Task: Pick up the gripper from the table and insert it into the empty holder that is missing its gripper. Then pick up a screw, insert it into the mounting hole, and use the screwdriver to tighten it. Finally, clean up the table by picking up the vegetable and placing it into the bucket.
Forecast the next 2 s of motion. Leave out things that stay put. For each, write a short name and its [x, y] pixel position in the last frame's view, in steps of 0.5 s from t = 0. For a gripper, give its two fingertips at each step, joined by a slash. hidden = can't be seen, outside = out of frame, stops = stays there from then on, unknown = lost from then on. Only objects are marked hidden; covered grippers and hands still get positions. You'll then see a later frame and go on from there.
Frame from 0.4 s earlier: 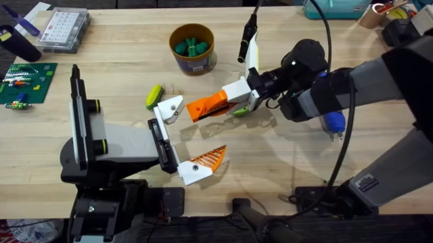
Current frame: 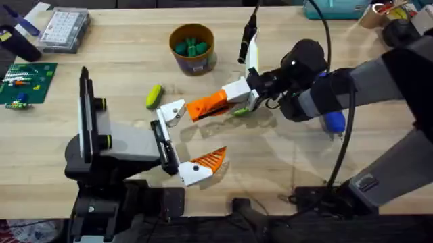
orange gripper finger: [204, 107] [202, 104] [194, 109] [183, 111] [181, 111]
right gripper: [194, 119]/[199, 119] [191, 115]/[197, 115] [182, 119]/[187, 119] [173, 119]/[178, 121] [171, 119]/[176, 121]

